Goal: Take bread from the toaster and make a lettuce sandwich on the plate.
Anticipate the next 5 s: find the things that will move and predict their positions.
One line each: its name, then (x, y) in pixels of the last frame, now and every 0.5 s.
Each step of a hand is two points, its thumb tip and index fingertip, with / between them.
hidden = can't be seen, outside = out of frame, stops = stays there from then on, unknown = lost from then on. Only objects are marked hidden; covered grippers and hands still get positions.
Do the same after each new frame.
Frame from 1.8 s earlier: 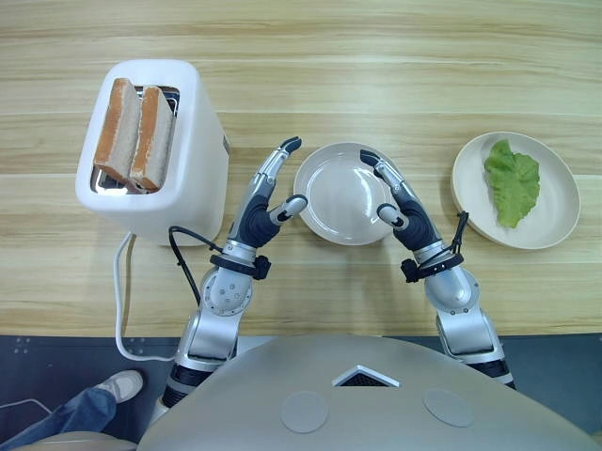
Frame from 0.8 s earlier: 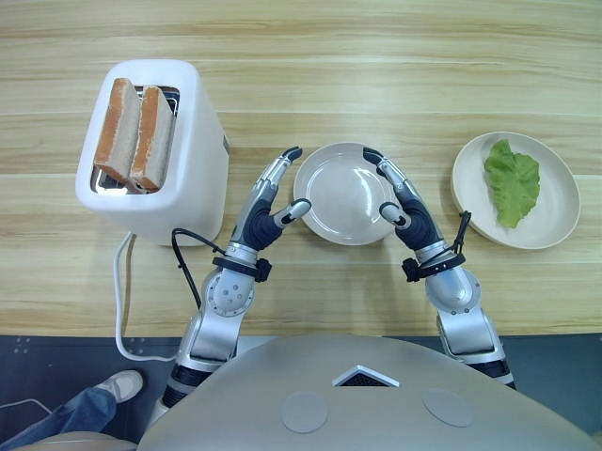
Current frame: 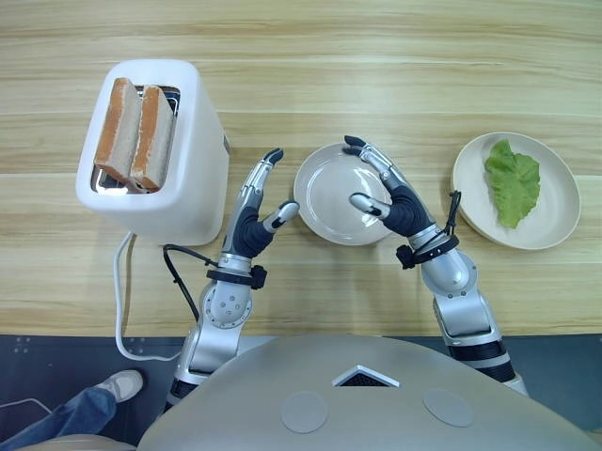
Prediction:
slice of bread: (121, 133) (121, 133) (122, 133) (122, 133) (121, 135) (118, 128) (100, 82) (83, 36) (339, 77) (373, 164) (357, 185)
slice of bread: (154, 140) (154, 140) (154, 140) (155, 140) (155, 143) (161, 148) (165, 147) (168, 146) hidden (166, 146) (166, 146)
white toaster: (155, 153) (155, 153) (155, 153) (156, 153) (156, 155) (166, 158) stops
left robot hand: (297, 206)/(281, 152) (297, 207)/(263, 96) (264, 194)/(206, 54) (132, 138)/(49, 74) (132, 142)/(100, 118) (126, 149)/(91, 130) (92, 87)/(62, 82) (57, 24)/(33, 33) (300, 57)/(275, 49) (360, 153)/(351, 136) (346, 171)/(337, 156)
right robot hand: (352, 198)/(345, 139) (369, 199)/(354, 143) (384, 200)/(363, 147) (395, 204)/(377, 151) (407, 205)/(392, 151) (408, 204)/(393, 148) (407, 202)/(392, 148) (406, 200)/(391, 148) (511, 158)/(497, 90) (576, 131)/(600, 101) (510, 176)/(545, 145)

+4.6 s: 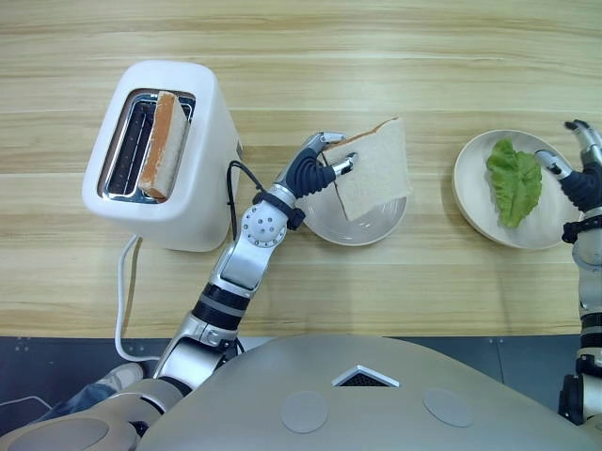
slice of bread: (368, 167) (355, 189) (352, 188) (350, 189) (348, 191) (347, 192) (345, 193) (343, 194) (341, 194) (341, 194) (335, 195)
slice of bread: (166, 146) (166, 146) (166, 146) (166, 146) (166, 146) (167, 146) (169, 146) (169, 144) (147, 127) (109, 100) (92, 62)
green lettuce leaf: (515, 181) (515, 181) (534, 185) (475, 176) (416, 166) (372, 166) (358, 176) (352, 182) (351, 184) (352, 185) (345, 189)
glossy grey plate: (350, 194) (351, 194) (348, 192) (348, 191) (349, 190) (348, 190) (347, 191) (345, 191) (344, 191) (344, 191) (338, 194)
cream plate: (517, 190) (517, 190) (534, 186) stops
left robot hand: (357, 155)/(347, 139) (343, 175)/(334, 160) (356, 161)/(339, 129) (293, 164)/(245, 117) (231, 168)/(151, 105) (199, 184)/(112, 122) (199, 193)/(117, 139) (180, 175)/(130, 146) (139, 139)/(112, 132) (87, 98)/(58, 94) (62, 31)/(39, 39)
right robot hand: (537, 154)/(571, 122) (503, 181)/(539, 150) (525, 187)/(533, 166) (467, 179)/(471, 156) (409, 171)/(409, 145) (368, 172)/(366, 145) (356, 184)/(352, 157) (340, 191)/(339, 145) (346, 191)/(348, 145) (370, 186)/(369, 162) (371, 189)/(367, 169)

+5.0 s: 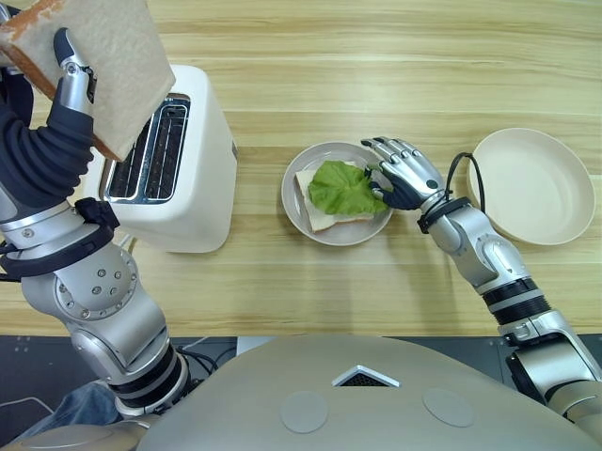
slice of bread: (335, 195) (336, 195) (336, 195) (336, 195) (336, 195) (336, 195) (333, 197) (330, 199) (329, 201) (328, 204) (327, 208)
slice of bread: (92, 62) (105, 56) (310, 61) (319, 101) (329, 141) (338, 180) (335, 186) (331, 191) (330, 194) stops
green lettuce leaf: (345, 189) (343, 189) (343, 189) (343, 189) (343, 189) (343, 189) (339, 193) (335, 197) (333, 201) (334, 203) (334, 206)
glossy grey plate: (338, 194) (338, 194) (338, 194) (338, 194) (338, 194) (338, 194) (334, 196) (331, 197) (329, 200) (329, 203) (329, 207)
left robot hand: (62, 31)/(39, 39) (76, 22)/(51, 34) (281, 18)/(254, 21) (293, 63)/(271, 63) (306, 107)/(288, 105) (318, 152)/(306, 147) (311, 130)/(284, 102) (305, 107)/(263, 58) (305, 140)/(270, 92) (311, 210)/(296, 179) (317, 280)/(322, 265)
right robot hand: (371, 189)/(367, 169) (357, 176)/(350, 161) (422, 121)/(435, 56) (398, 154)/(408, 84) (373, 187)/(380, 112) (348, 220)/(352, 140) (341, 230)/(340, 161) (334, 240)/(329, 181) (340, 252)/(334, 209) (356, 266)/(349, 241) (372, 279)/(364, 272)

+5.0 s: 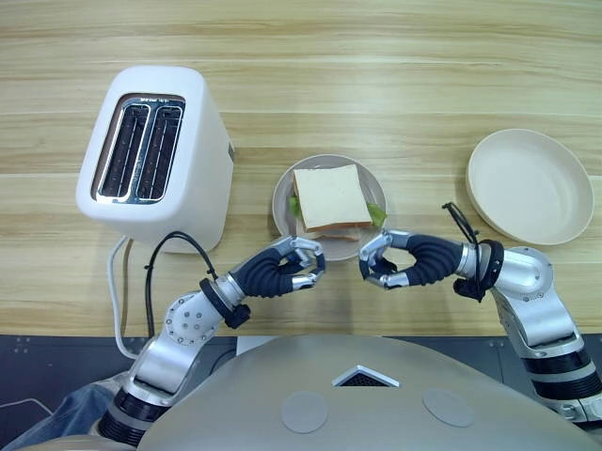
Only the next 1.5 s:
slice of bread: (327, 208) (323, 183) (317, 141) (314, 120)
slice of bread: (331, 197) (325, 169) (318, 123) (314, 101)
green lettuce leaf: (334, 206) (329, 178) (322, 132) (319, 110)
glossy grey plate: (329, 207) (323, 180) (316, 136) (313, 114)
left robot hand: (317, 280)/(322, 265) (316, 252)/(320, 239) (310, 197)/(311, 185) (319, 207)/(320, 171)
right robot hand: (372, 279)/(364, 272) (361, 251)/(355, 242) (345, 202)/(336, 187) (372, 201)/(339, 179)

